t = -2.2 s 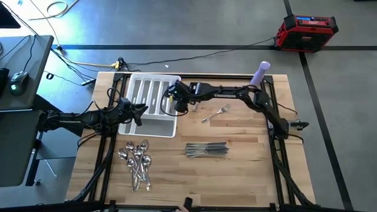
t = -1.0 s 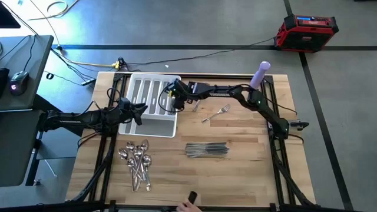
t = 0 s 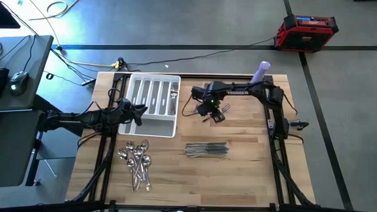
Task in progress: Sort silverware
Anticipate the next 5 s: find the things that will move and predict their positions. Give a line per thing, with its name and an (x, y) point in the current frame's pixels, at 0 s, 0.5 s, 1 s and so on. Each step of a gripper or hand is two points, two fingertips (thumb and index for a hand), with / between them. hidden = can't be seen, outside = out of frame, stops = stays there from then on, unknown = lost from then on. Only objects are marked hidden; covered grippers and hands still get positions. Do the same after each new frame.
silver fork: (217, 113) hidden hidden (185, 102) (176, 101) hidden (173, 99) stops
human hand: outside outside outside outside (169, 210)/(173, 205) (172, 208)/(178, 201) (174, 209)/(182, 202) (200, 208)/(210, 201) (199, 206)/(215, 193) stops
robot's right gripper: (212, 116)/(210, 112) (216, 116)/(214, 114) (207, 109)/(207, 109) (179, 96)/(179, 96) (171, 99)/(171, 99) (172, 98)/(172, 98) (175, 93)/(172, 92) (188, 91)/(185, 88) (204, 98)/(201, 96) (202, 98)/(198, 96) (200, 98)/(199, 98)

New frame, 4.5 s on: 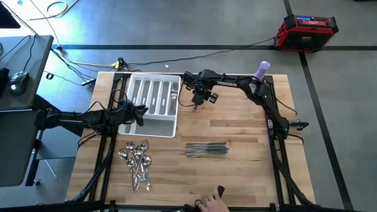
silver fork: (200, 97) (201, 97) (201, 98) (201, 101) (201, 102) (201, 102) (201, 102) (201, 102) (201, 102) (192, 100) (179, 100)
human hand: (199, 204)/(215, 188) (202, 205)/(215, 191) (204, 206)/(215, 193) (210, 207)/(219, 200) (204, 210)/(211, 203) (203, 210)/(211, 203) (215, 209)/(226, 201) (213, 210)/(227, 200) (211, 210)/(225, 202) (203, 211)/(208, 205) (182, 211)/(186, 204)
robot's right gripper: (202, 98)/(198, 96) (200, 98)/(199, 98) (203, 101)/(203, 101) (201, 103)/(201, 103) (190, 97)/(190, 97) (195, 100)/(195, 100) (208, 105)/(206, 103) (205, 105)/(202, 102) (205, 106)/(204, 105) (195, 98)/(195, 98) (178, 96)/(178, 96)

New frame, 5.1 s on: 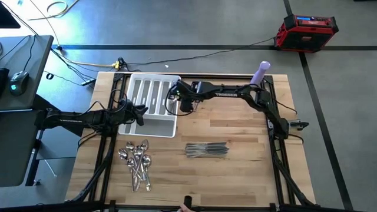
human hand: (178, 211)/(182, 204) (181, 209)/(190, 202) (193, 209)/(210, 199) (196, 210)/(211, 201) (192, 211)/(197, 208) outside outside outside outside outside outside
robot's right gripper: (178, 96)/(178, 96) (170, 90)/(170, 90) (195, 94)/(195, 94) (184, 94)/(184, 94) (172, 95)/(172, 95) (170, 107)/(170, 107) (171, 105)/(171, 105) (169, 110)/(169, 110) (174, 105)/(174, 105) (172, 109)/(172, 109) (169, 95)/(169, 95)

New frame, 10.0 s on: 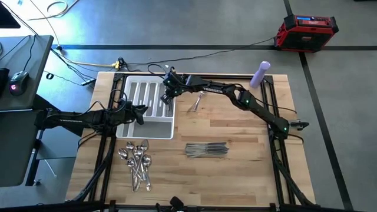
robot's right gripper: (167, 93)/(168, 93) (162, 94)/(166, 92) (166, 92)/(166, 92) (165, 90)/(165, 90) (166, 90)/(166, 90) (173, 87)/(173, 87) (169, 88)/(169, 88) (179, 79)/(179, 79) (172, 82)/(172, 82) (168, 81)/(172, 79) (170, 79)/(174, 76)

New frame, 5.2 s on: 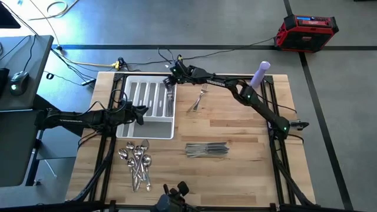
silver fork: (171, 97) (171, 95) (167, 90) hidden (167, 101) (171, 108) (175, 114) (177, 116) stops
robot's left gripper: (146, 107)/(148, 108) (146, 107)/(148, 108) (147, 108)/(149, 109) (152, 112)/(152, 113) (158, 113)/(158, 114) (169, 118)/(174, 126) (173, 118)/(179, 123) (173, 119)/(174, 119) stops
robot's right gripper: (169, 79)/(172, 77) (168, 79)/(168, 79) (158, 80)/(158, 80) (151, 97)/(151, 97) (160, 103)/(160, 103) (173, 110)/(173, 110) (173, 111)/(173, 111) (175, 113)/(175, 113) (174, 115)/(174, 115) stops

